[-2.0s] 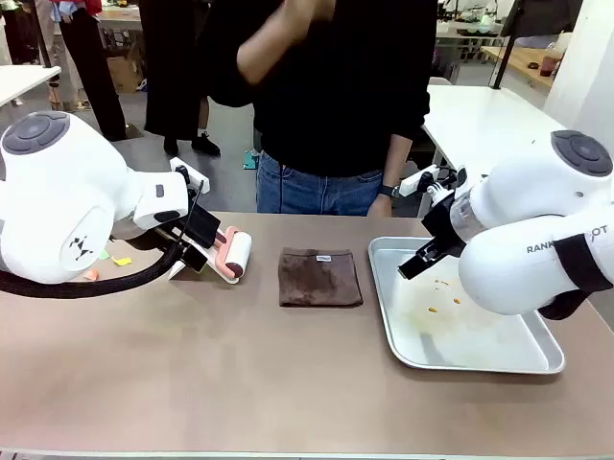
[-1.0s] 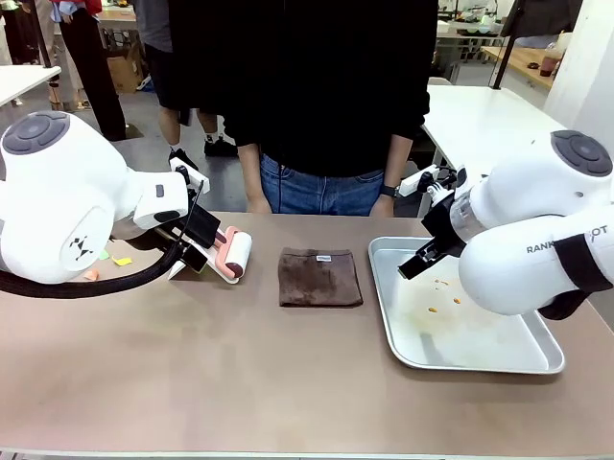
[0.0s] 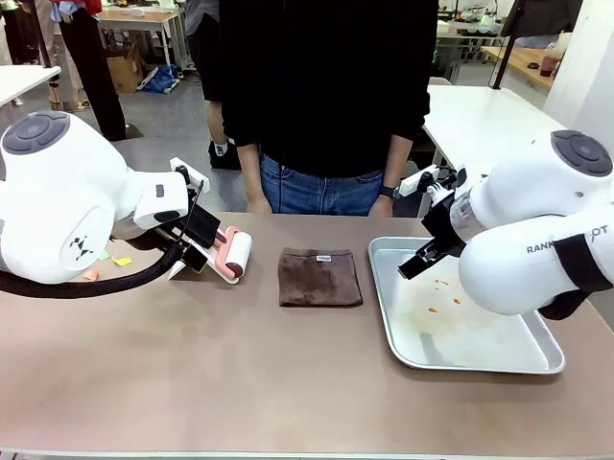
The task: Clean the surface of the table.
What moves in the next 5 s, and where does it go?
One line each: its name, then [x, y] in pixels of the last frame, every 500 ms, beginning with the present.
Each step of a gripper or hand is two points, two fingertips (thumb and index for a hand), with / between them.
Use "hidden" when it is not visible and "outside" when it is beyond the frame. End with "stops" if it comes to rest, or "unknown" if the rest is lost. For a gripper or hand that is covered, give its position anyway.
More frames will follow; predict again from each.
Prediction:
robot's left gripper: [201, 270]/[167, 248] [183, 265]/[152, 244] [85, 203]/[63, 206] outside outside outside outside [55, 164]/[51, 196] [125, 186]/[105, 203] [156, 194]/[131, 210] [168, 192]/[145, 214]
robot's right gripper: [433, 250]/[401, 272] [449, 255]/[415, 270] [530, 241]/[505, 227] outside outside outside outside [575, 224]/[557, 189] [441, 221]/[403, 211] [396, 233]/[352, 232] [377, 247]/[335, 246]

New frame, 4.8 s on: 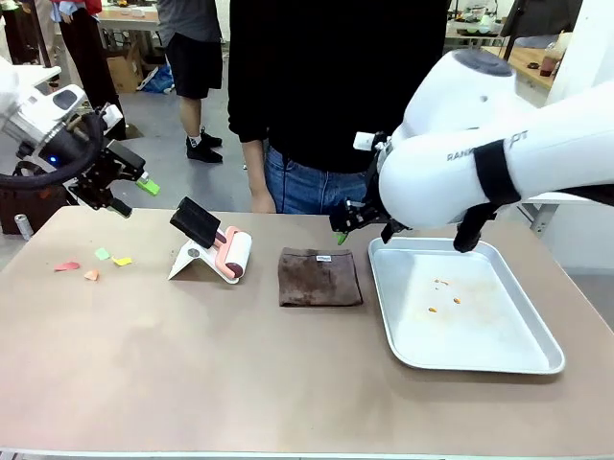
pink lint roller with black handle: [215, 240] [215, 240] [215, 240] [215, 240] [215, 240] [215, 240] [216, 239] [220, 236] [223, 227] [206, 205] [156, 181]
brown cloth: [319, 278] [319, 278] [319, 278] [319, 278] [319, 278] [320, 277] [321, 277] [321, 276] [320, 275] [334, 259] [378, 243]
robot's left gripper: [157, 195]/[133, 215] [186, 194]/[163, 217] [203, 205]/[180, 227] [205, 206]/[182, 228] [206, 206]/[183, 228] [206, 210]/[187, 228] [208, 216]/[193, 229] [205, 220]/[200, 225] [206, 214]/[201, 219] [198, 188]/[193, 194] [127, 162]/[124, 172]
robot's right gripper: [382, 240]/[339, 239] [374, 254]/[332, 254] [369, 262]/[328, 264] [362, 277]/[322, 280] [362, 277]/[323, 280] [356, 280]/[327, 282] [346, 280]/[330, 281] [338, 279]/[332, 279] [337, 278]/[333, 279] [339, 247]/[335, 246] [392, 222]/[389, 220]

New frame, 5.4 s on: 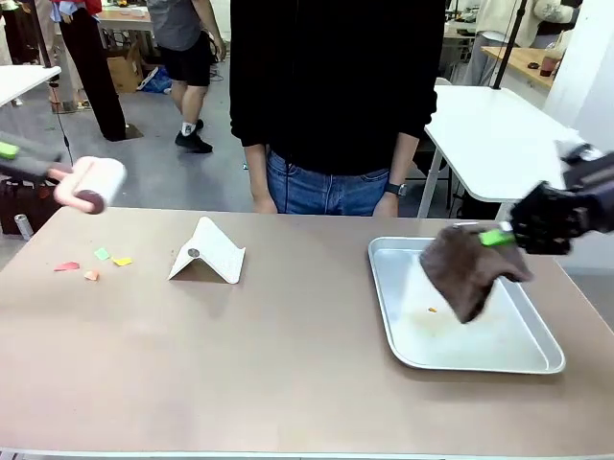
pink lint roller with black handle: [58, 173] [0, 205] hidden hidden hidden hidden hidden hidden hidden [4, 265] [5, 270]
brown cloth: [472, 268] [597, 278] [600, 279] [604, 281] stops
hand on the left: [276, 216]/[270, 228] [275, 216]/[269, 228] [275, 216]/[268, 228] [274, 216]/[267, 228] [257, 213]/[245, 225] [215, 206]/[192, 219] [172, 200]/[139, 212] [165, 198]/[130, 211] stops
robot's left gripper: [1, 156]/[1, 168] outside outside outside outside outside outside outside outside outside outside
robot's right gripper: [495, 244]/[494, 240] outside outside stops

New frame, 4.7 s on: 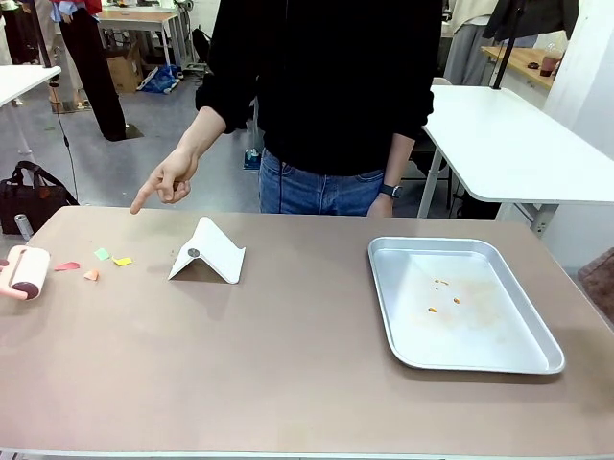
pink lint roller with black handle: [4, 268] [6, 271] [19, 268] [42, 264] [64, 259] [84, 256] [97, 250] [63, 210] [23, 214] [28, 231] [38, 241]
red paper scrap: [66, 266] [66, 266] [68, 265] hidden hidden [131, 247] hidden hidden hidden hidden hidden
orange paper scrap: [91, 275] [91, 275] [91, 275] [96, 276] hidden hidden [130, 253] [106, 204] [60, 203] [59, 224] [71, 236]
hand on the left: [169, 198]/[132, 212] [167, 200]/[132, 215] [199, 185]/[182, 182] [234, 206]/[223, 214] [246, 214]/[239, 227] [245, 216]/[238, 228] [263, 215]/[255, 227] [283, 213]/[273, 225] [280, 213]/[271, 225] [274, 213]/[265, 225] [271, 213]/[262, 225]
hand on the right: [367, 218]/[374, 230] [366, 217]/[372, 229] [361, 216]/[367, 228] [357, 216]/[365, 228] [357, 216]/[364, 229] [358, 218]/[365, 230] [366, 218]/[372, 230] [382, 218]/[389, 230] [382, 218]/[389, 230] [376, 217]/[382, 229] [372, 217]/[379, 229]
robot's left gripper: outside outside outside [7, 255]/[3, 263] [36, 251]/[31, 259] [60, 246]/[55, 254] [74, 241]/[70, 249] [35, 202]/[33, 212] outside outside [2, 231]/outside

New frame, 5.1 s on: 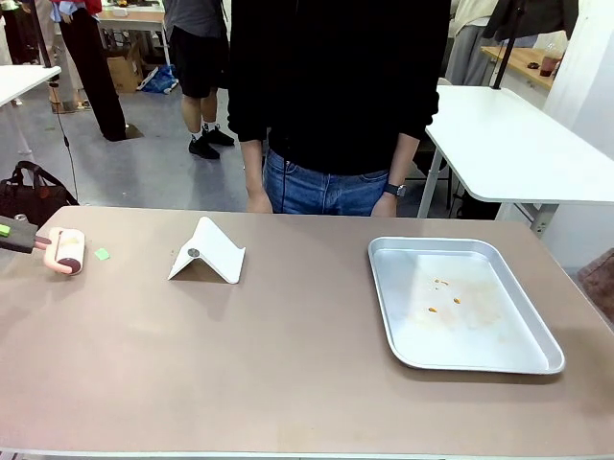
pink lint roller with black handle: [39, 242] [56, 240] [73, 237] [83, 227] [65, 190] [8, 167] [0, 184] hidden hidden hidden hidden
red paper scrap: hidden hidden hidden [119, 216] [107, 176] [41, 141] [5, 163] hidden hidden hidden hidden
yellow paper scrap: hidden hidden hidden hidden hidden [56, 152] [17, 174] hidden hidden [2, 214] [2, 214]
robot's left gripper: [6, 233]/[2, 241] [20, 235]/[17, 243] [38, 232]/[34, 240] [66, 228]/[62, 236] [35, 185]/[34, 195] outside outside outside outside stops

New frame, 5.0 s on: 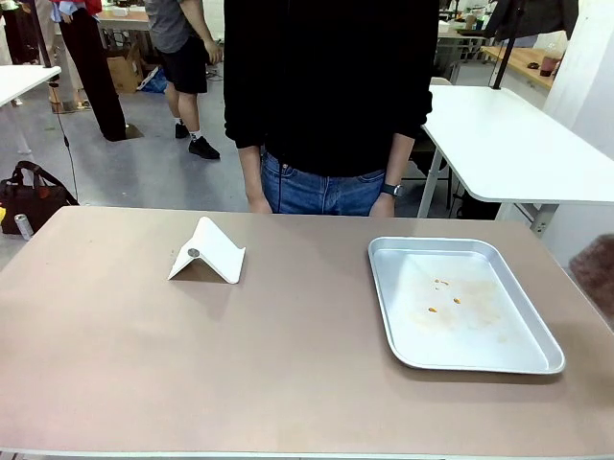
brown cloth: [602, 274] [553, 267] [529, 275] [511, 286] [491, 291] [470, 294] [453, 296] [441, 299] [430, 301] [448, 293] [463, 287]
robot's right gripper: outside [565, 248]/[563, 246] [524, 265]/[521, 265] [515, 270]/[512, 270] [482, 278]/[478, 278] [451, 288]/[448, 288] [431, 296]/[429, 295] [415, 302]/[412, 301] [418, 303]/[415, 303] [433, 296]/[431, 296] [462, 289]/[459, 289]

